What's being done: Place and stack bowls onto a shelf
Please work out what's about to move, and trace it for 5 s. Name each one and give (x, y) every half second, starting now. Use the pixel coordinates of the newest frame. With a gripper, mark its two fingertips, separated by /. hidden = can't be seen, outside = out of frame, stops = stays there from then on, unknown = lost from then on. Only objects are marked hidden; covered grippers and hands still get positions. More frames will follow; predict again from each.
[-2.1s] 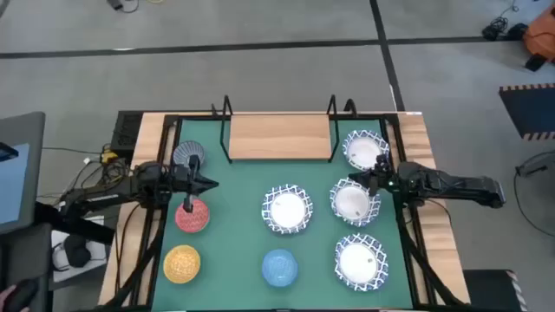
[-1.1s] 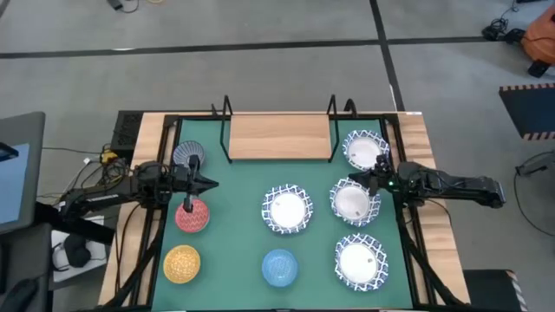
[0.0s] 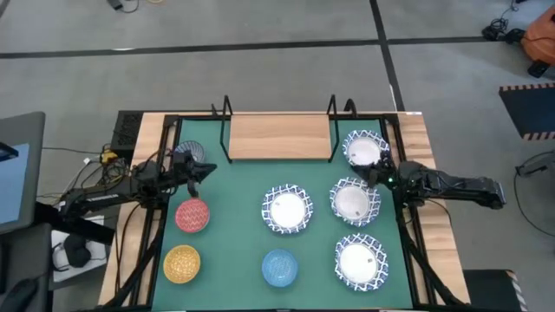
robot's left gripper: (217, 165)/(217, 165) (213, 157)/(213, 157) (214, 158)/(214, 159) (213, 152)/(215, 157) (231, 149)/(234, 155) (236, 154)/(240, 160) (242, 156)/(247, 160) (246, 157)/(251, 162) (253, 157)/(258, 162) (253, 155)/(258, 160) (252, 149)/(258, 154)
robot's right gripper: (350, 165)/(351, 165) (356, 154)/(356, 155) (350, 161)/(350, 161) (342, 155)/(342, 154) (329, 148)/(333, 145) (348, 147)/(355, 147) (358, 141)/(365, 142) (375, 149)/(381, 150) (379, 165)/(386, 167) (376, 160)/(382, 163) (382, 156)/(383, 156)

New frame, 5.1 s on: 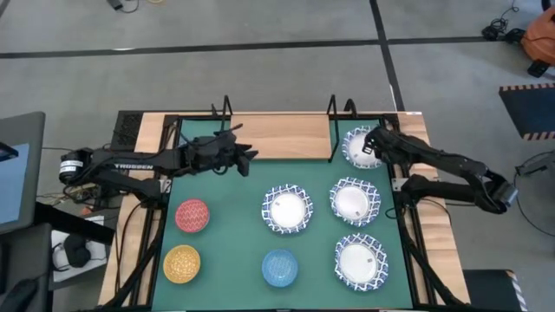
blue-and-white patterned bowl: (364, 147) (364, 125) (361, 117) (352, 113) (336, 117) (323, 125) (312, 134) (307, 141) (307, 141) (305, 141) (297, 124)
robot's left gripper: (254, 145)/(259, 150) (273, 131)/(279, 137) (279, 129)/(285, 136) (284, 132)/(289, 140) (287, 126)/(295, 137) (291, 125)/(298, 137) (290, 124)/(298, 136) (291, 130)/(298, 141) (290, 136)/(294, 143) (275, 116)/(284, 126) (278, 111)/(279, 112)
robot's right gripper: (382, 153)/(382, 153) (383, 126)/(384, 126) (381, 117)/(381, 117) (364, 110)/(365, 110) (347, 120)/(347, 120) (341, 122)/(342, 121) (334, 129)/(334, 129) (326, 137)/(327, 137) (329, 133)/(329, 133) (326, 132)/(326, 132) (329, 119)/(331, 117)

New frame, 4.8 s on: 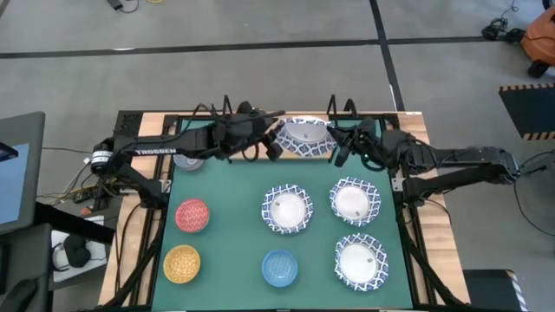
blue-and-white patterned bowl: (305, 136) (285, 106) (297, 127) (304, 131) stops
blue-and-white patterned bowl: (355, 201) (355, 201) (355, 201) (355, 201) (355, 201) (355, 201) (355, 201) (353, 200) (345, 197) (336, 193) (324, 185)
robot's left gripper: (278, 117)/(282, 122) (266, 100)/(266, 100) (279, 120)/(279, 120) (285, 126)/(285, 126) (281, 129)/(286, 129) (276, 111)/(282, 115) (286, 132)/(290, 139) (278, 146)/(282, 154) (269, 153)/(274, 161) (285, 158)/(288, 166) (299, 155)/(302, 163)
robot's right gripper: (327, 126)/(328, 126) (337, 104)/(343, 102) (344, 95)/(352, 93) (344, 103)/(352, 100) (342, 114)/(349, 112) (350, 142)/(357, 139) (357, 181)/(365, 179) (363, 181)/(371, 178) (362, 189)/(367, 185) (353, 183)/(354, 183) (338, 173)/(339, 173)

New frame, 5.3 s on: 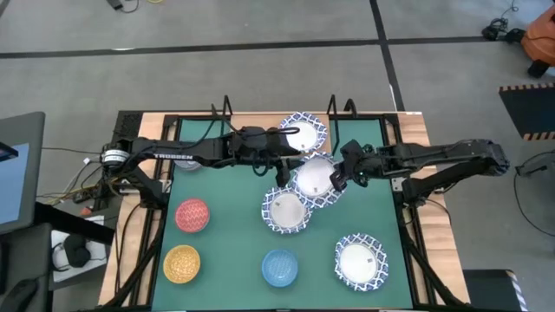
blue-and-white patterned bowl: (317, 179) (308, 173) (304, 159) (304, 139) (304, 129) (302, 134) stops
robot's left gripper: (302, 154)/(305, 163) (293, 155)/(295, 159) (287, 128)/(287, 129) (289, 117)/(289, 117) (287, 119)/(290, 120) (284, 121)/(289, 123) (280, 115)/(285, 118) (270, 132)/(274, 137) (260, 133)/(264, 139) (252, 143)/(255, 150) (251, 158)/(254, 164)
robot's right gripper: (333, 167)/(333, 166) (324, 164)/(325, 163) (330, 152)/(337, 148) (339, 144)/(345, 140) (338, 146)/(345, 142) (338, 146)/(345, 142) (338, 147)/(345, 143) (347, 181)/(353, 176) (345, 201)/(352, 198) (342, 228)/(349, 225) (351, 231)/(357, 224)

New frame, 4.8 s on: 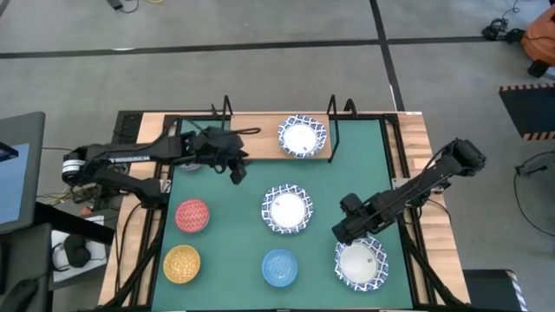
blue-and-white patterned bowl: (361, 262) (361, 262) (361, 262) (351, 254) (334, 242) (318, 230) (302, 212) (297, 211) (295, 187) (298, 140) (300, 130)
robot's left gripper: (249, 155)/(253, 161) (253, 169)/(257, 175) (247, 193)/(251, 199) (256, 210)/(260, 216) (259, 207)/(262, 213) (268, 202)/(271, 209) (282, 186)/(286, 195) (290, 187)/(292, 193) (290, 167)/(290, 167) (280, 107)/(280, 107) (285, 114)/(286, 114)
robot's right gripper: (348, 227)/(355, 223) (356, 236)/(359, 227) (354, 241)/(354, 232) (354, 240)/(354, 235) (343, 242)/(343, 242) (326, 220)/(326, 219) (316, 195)/(316, 194) (311, 194)/(312, 193) (311, 191)/(314, 187) (326, 182)/(331, 177) (325, 183)/(331, 178)

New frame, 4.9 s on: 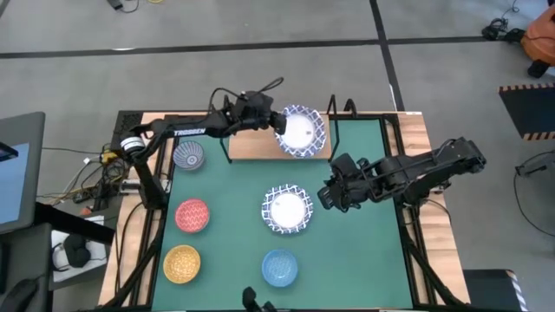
blue-and-white patterned bowl: (287, 209) (287, 209) (287, 209) (287, 209) (287, 209) (287, 209) (287, 209) (286, 209) (283, 210) (280, 212) (269, 204)
robot's left gripper: (286, 114)/(286, 115) (279, 117)/(286, 121) (279, 120)/(287, 126) (286, 112)/(293, 119) (280, 130)/(287, 137) (273, 128)/(280, 135) (256, 144)/(262, 154) (251, 169)/(257, 178) (250, 172)/(256, 181) (252, 171)/(258, 181) (258, 172)/(263, 182)
robot's right gripper: (325, 182)/(331, 178) (324, 182)/(331, 177) (324, 184)/(330, 179) (323, 184)/(329, 179) (322, 184)/(328, 179) (319, 185)/(325, 181) (311, 197)/(316, 193) (301, 203)/(306, 199) (301, 205)/(305, 202) (298, 204)/(298, 203) (283, 188)/(283, 188)

